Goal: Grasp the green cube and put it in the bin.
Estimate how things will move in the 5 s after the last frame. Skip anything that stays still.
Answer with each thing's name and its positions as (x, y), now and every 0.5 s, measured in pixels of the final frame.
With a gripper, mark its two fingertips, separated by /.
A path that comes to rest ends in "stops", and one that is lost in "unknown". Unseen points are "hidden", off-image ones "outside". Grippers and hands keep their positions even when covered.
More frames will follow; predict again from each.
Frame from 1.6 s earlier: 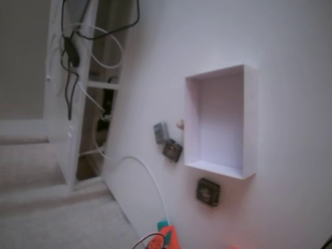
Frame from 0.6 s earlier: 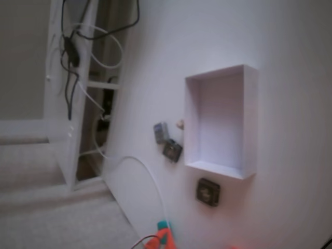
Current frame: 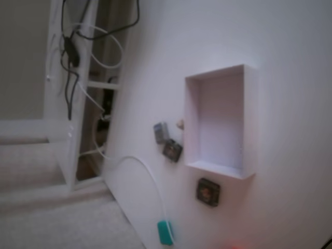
orange gripper: outside outside (109, 226)/(142, 238) (124, 222)/(156, 239) (133, 226)/(164, 241) (130, 222)/(160, 234) (145, 224)/(171, 239) (151, 225)/(173, 238) (157, 225)/(175, 238) (158, 226)/(177, 237) (156, 225)/(176, 235)

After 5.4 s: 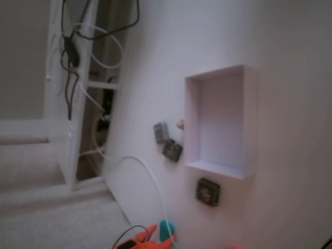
green block: (167, 231) (167, 231) (157, 229) (117, 205) (177, 172) (192, 175) stops
orange gripper: (156, 225)/(176, 235) (158, 226)/(175, 235) (150, 224)/(165, 232) (109, 200)/(127, 207) (124, 174)/(150, 199) (160, 174)/(174, 198) (168, 156)/(187, 186) (162, 152)/(187, 185) (158, 160)/(186, 194) (169, 161)/(192, 193) (182, 160)/(199, 191)

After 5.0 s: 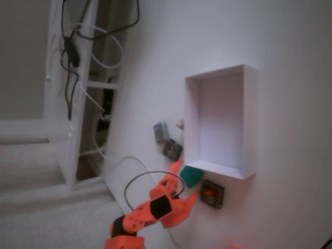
green block: (192, 175) (192, 175) (193, 177) (193, 178) (190, 172) (188, 170) stops
orange gripper: (182, 160)/(199, 191) (182, 153)/(198, 184) (187, 166)/(197, 187) (186, 167)/(195, 188) (183, 163)/(193, 182) (181, 160)/(191, 178) (179, 159)/(190, 176) (178, 158)/(191, 177) (174, 151)/(195, 179) (178, 151)/(196, 177) (182, 151)/(197, 176)

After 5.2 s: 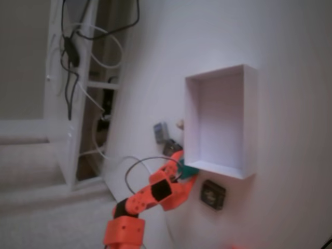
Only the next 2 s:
green block: (187, 169) (187, 169) (182, 169) (175, 170) (167, 171)
orange gripper: (184, 151)/(198, 175) (184, 153)/(196, 175) (181, 155)/(191, 175) (176, 158)/(185, 173) (172, 160)/(178, 172)

